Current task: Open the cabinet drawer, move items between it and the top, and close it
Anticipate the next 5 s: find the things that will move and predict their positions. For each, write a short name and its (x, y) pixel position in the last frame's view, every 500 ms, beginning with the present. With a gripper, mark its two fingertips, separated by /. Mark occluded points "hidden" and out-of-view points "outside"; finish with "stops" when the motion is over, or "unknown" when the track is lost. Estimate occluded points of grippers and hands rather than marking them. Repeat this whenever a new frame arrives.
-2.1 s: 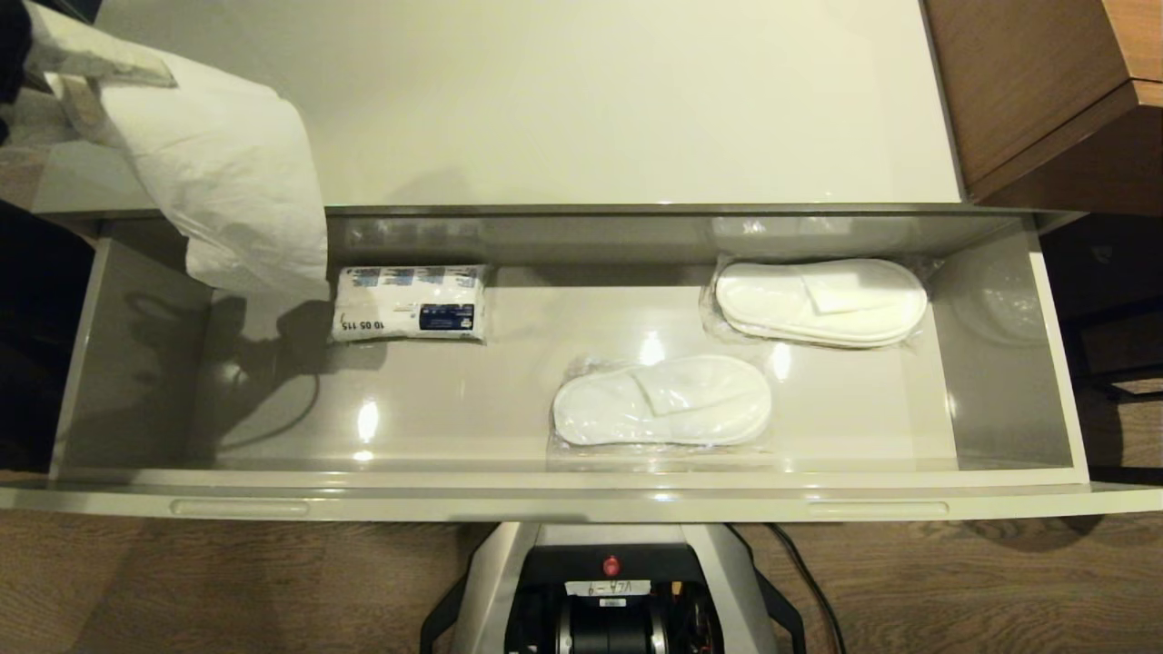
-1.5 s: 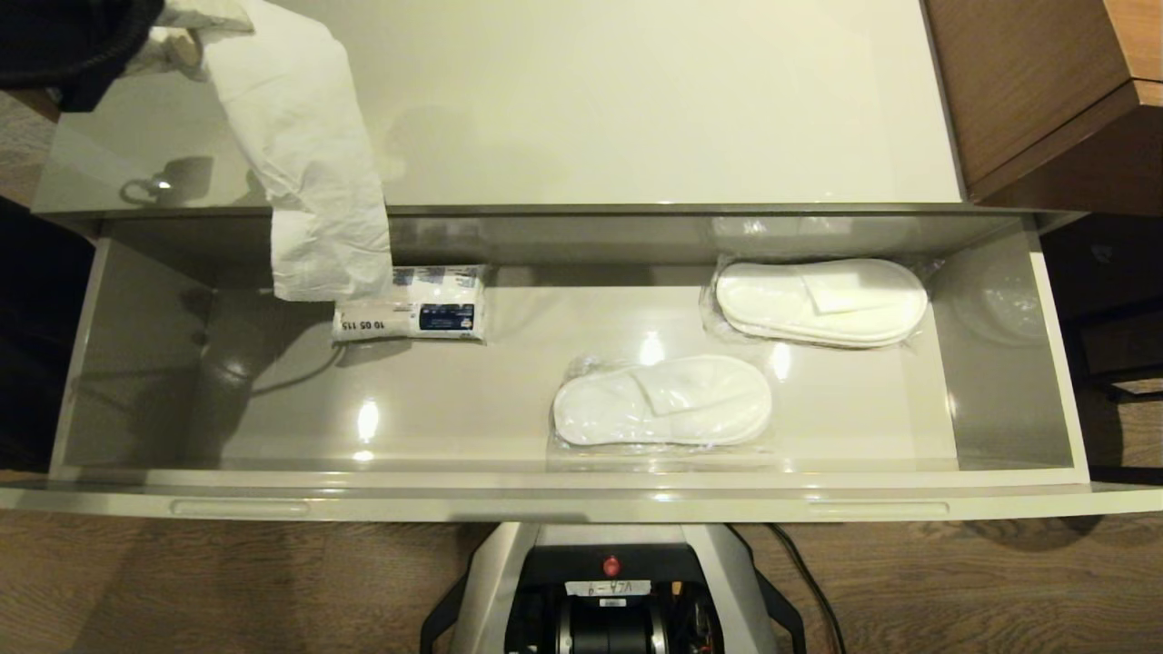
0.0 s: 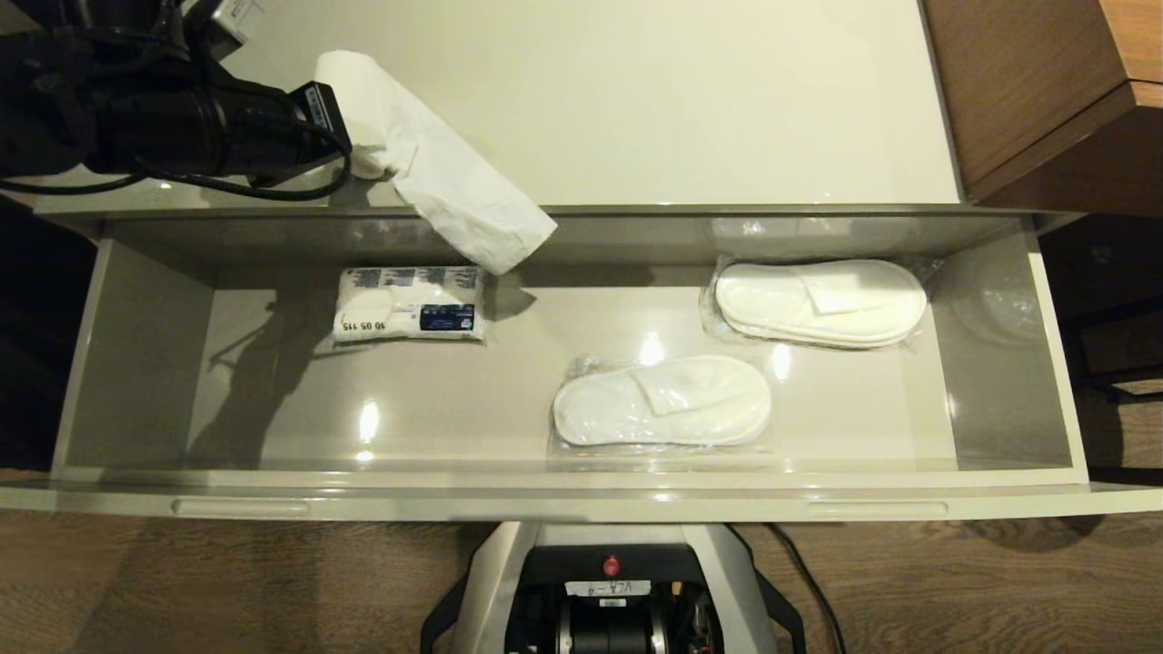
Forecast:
white toilet paper roll: (409, 153) (395, 160) (382, 158) stops
left gripper: (369, 111)/(378, 169) (354, 125)/(368, 180) (342, 125)/(358, 180) (341, 113)/(363, 168) (340, 100)/(368, 156) (347, 100)/(343, 132) (323, 108)/(310, 122) (248, 191)/(243, 201) (141, 333)/(138, 344) outside outside

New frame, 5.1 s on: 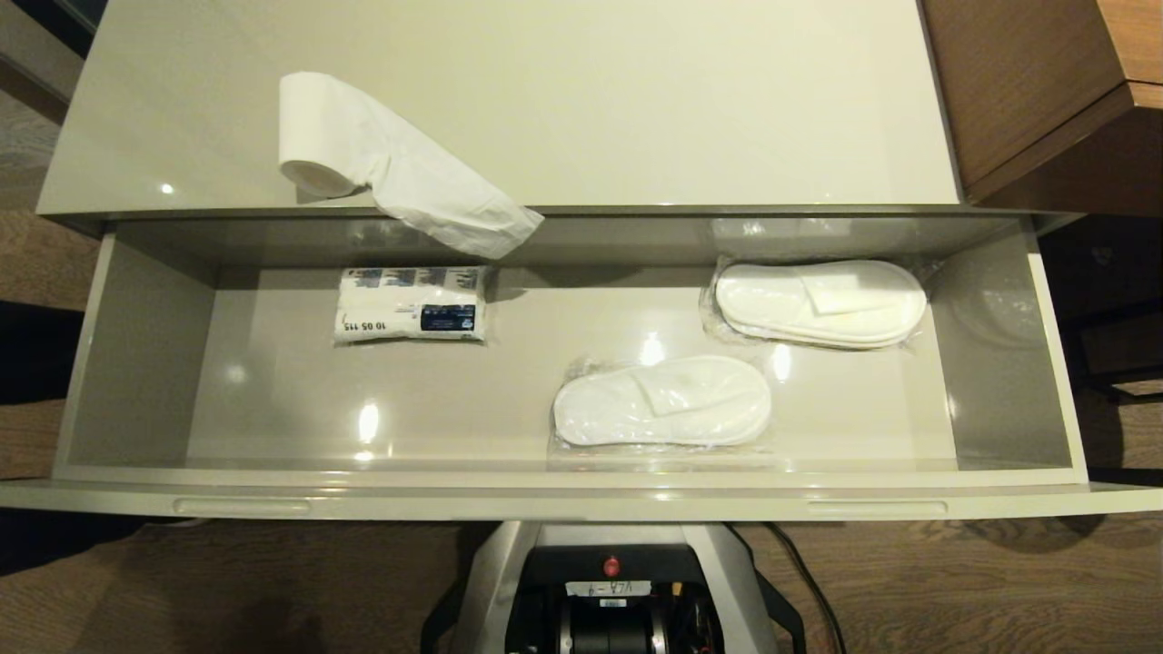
left gripper: outside outside outside outside outside outside outside outside outside (196, 647)/(204, 652) (243, 622)/(247, 632)
right gripper: outside outside outside outside outside outside outside outside outside (1110, 627)/(1107, 638) (1042, 597)/(1040, 608)

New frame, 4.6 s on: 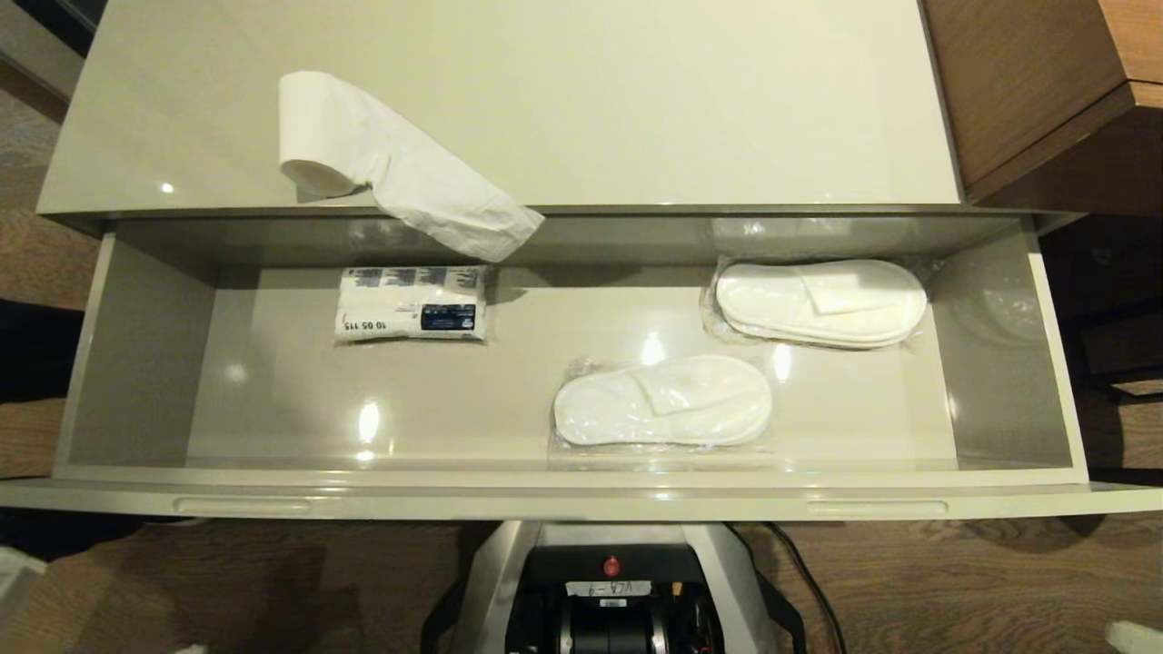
glossy cabinet drawer: (572, 367) (572, 367) (572, 364) (572, 342) (572, 290) (572, 265) stops
left gripper: (196, 647)/(204, 652) (253, 614)/(257, 625) (289, 560)/(292, 571) (301, 494)/(304, 505) (313, 358)/(318, 366) (323, 295)/(328, 302) (262, 299)/(267, 307) outside outside outside outside
right gripper: (1110, 627)/(1107, 638) (1027, 589)/(1025, 600) (978, 537)/(977, 548) (955, 468)/(953, 479) (917, 315)/(915, 325) (870, 277)/(869, 286) (923, 313)/(922, 323) outside outside outside outside

